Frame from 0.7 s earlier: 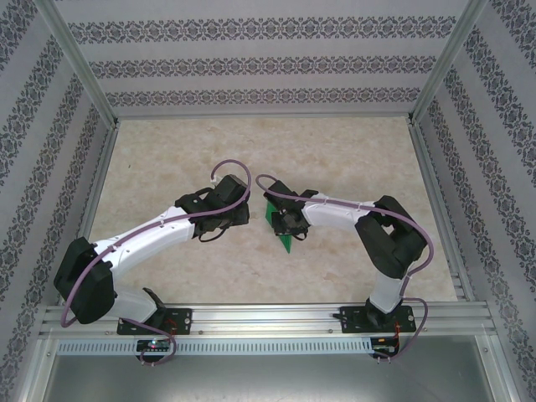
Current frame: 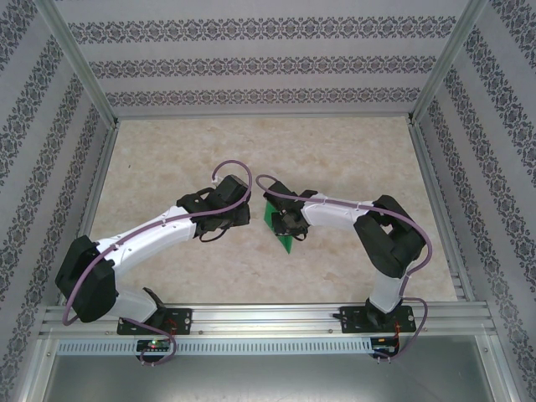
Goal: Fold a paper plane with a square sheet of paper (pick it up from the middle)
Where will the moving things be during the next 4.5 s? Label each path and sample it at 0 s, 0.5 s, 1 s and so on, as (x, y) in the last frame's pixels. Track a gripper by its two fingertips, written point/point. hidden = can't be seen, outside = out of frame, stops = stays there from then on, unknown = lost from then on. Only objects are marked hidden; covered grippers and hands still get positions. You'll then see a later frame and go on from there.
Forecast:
robot's left gripper: (235, 214)/(243, 213) (236, 215)/(244, 214) (236, 215)/(244, 214) (231, 212)/(241, 211) (191, 203)/(222, 198) (157, 201)/(190, 193) (148, 202)/(181, 193) (146, 199)/(178, 191) (146, 194)/(177, 190) (154, 189)/(183, 187)
robot's right gripper: (280, 231)/(286, 231) (278, 230)/(285, 230) (276, 223)/(288, 223) (299, 190)/(321, 192) (351, 184)/(384, 191) (353, 195)/(383, 197) (355, 175)/(385, 177) stops

